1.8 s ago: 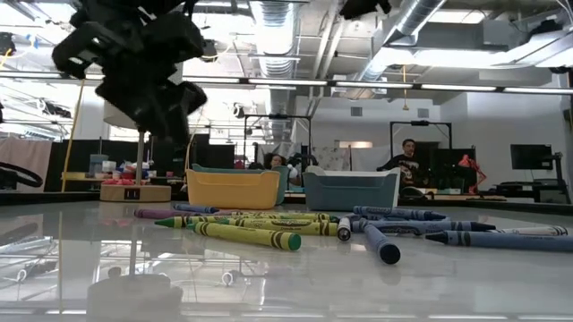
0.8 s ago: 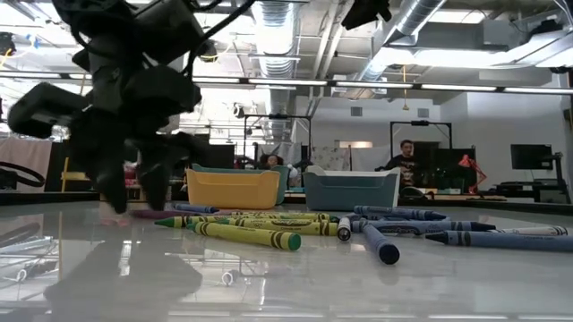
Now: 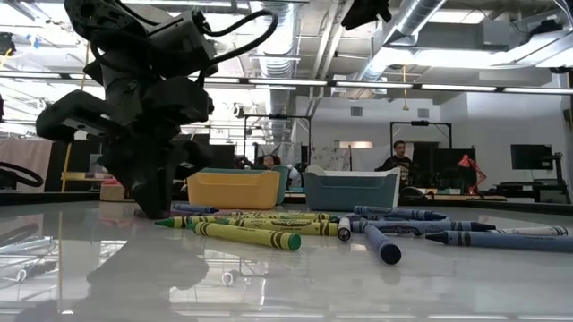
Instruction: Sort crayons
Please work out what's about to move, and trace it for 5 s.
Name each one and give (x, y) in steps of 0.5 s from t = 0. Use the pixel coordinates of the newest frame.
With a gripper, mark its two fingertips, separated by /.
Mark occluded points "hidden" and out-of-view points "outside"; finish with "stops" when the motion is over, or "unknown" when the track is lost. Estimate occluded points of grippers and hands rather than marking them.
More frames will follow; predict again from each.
purple crayon: (172, 214) (182, 174) (213, 123) hidden hidden hidden hidden hidden (248, 6) (242, 57) (237, 130)
robot's left gripper: (136, 231)/(135, 231) (168, 177)/(168, 177) (237, 73)/(237, 73) outside outside outside outside outside outside (227, 69)/(231, 64) (217, 91)/(223, 84)
robot's right gripper: (339, 24)/(343, 27) (335, 19)/(339, 23) (324, 5)/(327, 11) (274, 4)/(274, 11) outside outside outside outside outside (242, 54)/(242, 54) (232, 135)/(232, 135)

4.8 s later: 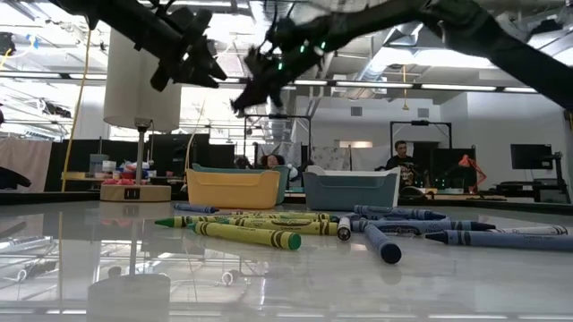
purple crayon: (235, 107) (240, 164) hidden hidden hidden hidden hidden hidden hidden hidden hidden
purple crayon: (225, 214) (225, 214) (225, 214) (225, 214) (225, 214) (225, 214) (225, 214) (225, 214) (223, 214) (240, 204) hidden
green crayon with yellow-green wrapper: (271, 213) (271, 213) (271, 213) (271, 213) (271, 213) (271, 213) (271, 213) (280, 213) (284, 211) (289, 210) (288, 208)
robot's left gripper: (219, 87)/(226, 80) (215, 92)/(222, 86) (211, 98)/(218, 92) (212, 128)/(214, 119) (218, 161)/(223, 156) (238, 170)/(256, 164) (216, 203)/(241, 204) (220, 213)/(238, 215) (229, 220)/(234, 221) (278, 176)/(279, 176) (325, 6)/(325, 6)
robot's right gripper: (234, 107)/(234, 107) (238, 163)/(239, 163) (242, 168)/(246, 169) (289, 54)/(292, 57) outside outside outside outside outside outside outside

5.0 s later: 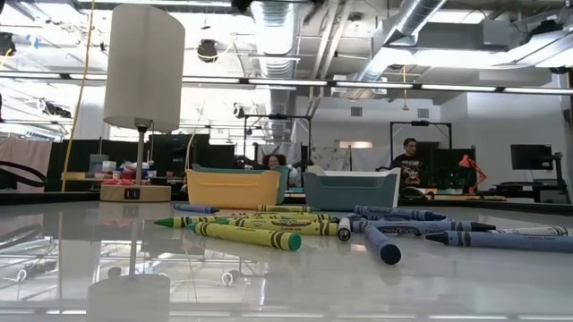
purple crayon: hidden hidden hidden hidden hidden (268, 2) (277, 31) (270, 113) (265, 162) hidden hidden
robot's left gripper: (325, 6)/(325, 6) outside outside outside outside outside (259, 32)/(264, 20) (233, 72)/(244, 61) (225, 80)/(236, 71) (219, 87)/(230, 79) (236, 93)/(240, 84)
robot's right gripper: outside outside outside outside outside outside (267, 29)/(267, 29) (261, 124)/(261, 124) (258, 166)/(258, 167) (256, 167)/(261, 169) (304, 54)/(308, 57)

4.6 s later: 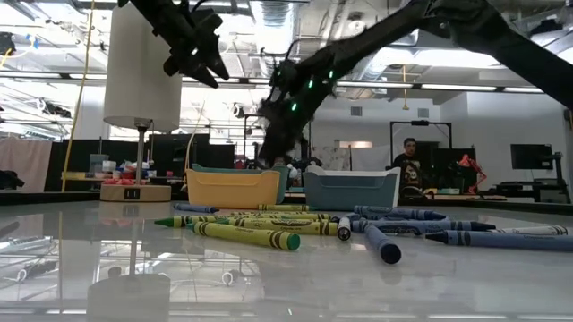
green crayon with yellow-green wrapper: (288, 208) (288, 208) (288, 208) (288, 208) (288, 208) (288, 208) (288, 208) (288, 208) (286, 209) (281, 211) (270, 212)
robot's left gripper: (217, 89)/(228, 81) (245, 102)/(249, 95) (291, 126)/(293, 127) (301, 177)/(301, 177) (291, 185)/(291, 185) (294, 193)/(294, 193) (297, 193)/(297, 193) (289, 191)/(289, 191) (288, 208)/(288, 208) (292, 206)/(292, 206) (311, 52)/(311, 52)
robot's right gripper: (261, 157)/(267, 159) (316, 33)/(320, 36) outside outside outside outside outside outside outside outside outside

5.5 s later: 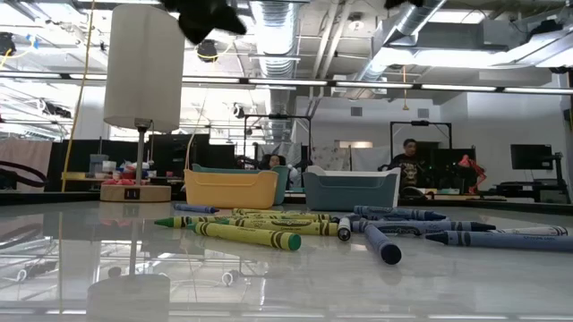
blue crayon: (196, 208) (196, 208) (196, 208) (193, 208) (188, 208) (207, 179) (241, 92) (266, 2) hidden hidden hidden
robot's left gripper: (247, 30)/(247, 30) (213, 109)/(208, 103) (197, 160)/(182, 161) (199, 198)/(181, 199) (185, 224)/(179, 224) (216, 190)/(215, 190) (260, 87)/(260, 87) outside outside outside outside
robot's right gripper: outside/(385, 8) (402, 44)/(400, 53) (389, 47)/(388, 56) (386, 52)/(387, 60) (385, 57)/(386, 65) (369, 40)/(371, 48) (363, 27)/(365, 36) outside outside/(280, 16) outside outside/(277, 3)

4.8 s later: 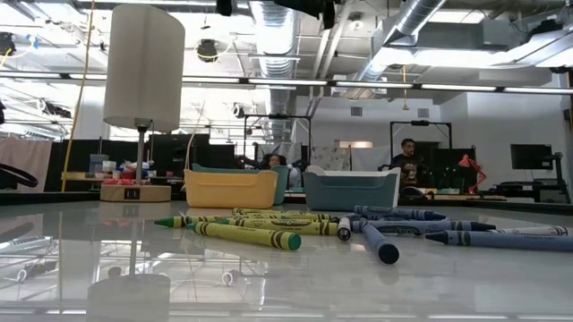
blue crayon: hidden hidden hidden (281, 4) (275, 56) (241, 114) (234, 158) hidden hidden hidden hidden
robot's left gripper: outside outside outside (284, 4)/outside (233, 31)/(240, 21) (213, 38)/(220, 30) (208, 45)/(215, 38) (206, 47)/(213, 41) (203, 43)/(210, 35) (205, 41)/(211, 32) (206, 40)/(212, 30)
robot's right gripper: outside/(277, 1) outside/(277, 4) outside/(276, 0) (279, 14)/(279, 15) (271, 75)/(271, 75) (243, 132)/(243, 132) (236, 184)/(236, 184) (242, 193)/(245, 193) (280, 77)/(280, 79) (410, 60)/(410, 64) (423, 114)/(422, 119)

